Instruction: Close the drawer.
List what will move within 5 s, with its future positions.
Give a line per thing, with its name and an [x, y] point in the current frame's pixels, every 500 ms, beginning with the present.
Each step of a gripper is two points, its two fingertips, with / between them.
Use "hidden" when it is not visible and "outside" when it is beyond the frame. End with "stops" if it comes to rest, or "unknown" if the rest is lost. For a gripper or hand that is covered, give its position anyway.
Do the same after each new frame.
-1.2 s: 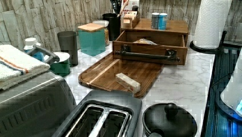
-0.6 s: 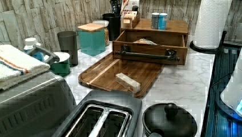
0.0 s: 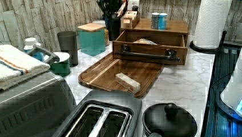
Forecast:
wooden drawer with black handle: [151, 45] [151, 45] [151, 45] [151, 45] [151, 45] [152, 43] [153, 38] [154, 34] stops
robot gripper: [112, 30]/[114, 29] [119, 49]/[121, 48] [128, 62]/[130, 61] [139, 66]/[140, 65] [145, 67]/[147, 66] [145, 63]/[147, 62] [146, 57]/[148, 56] [147, 51]/[149, 51] stops

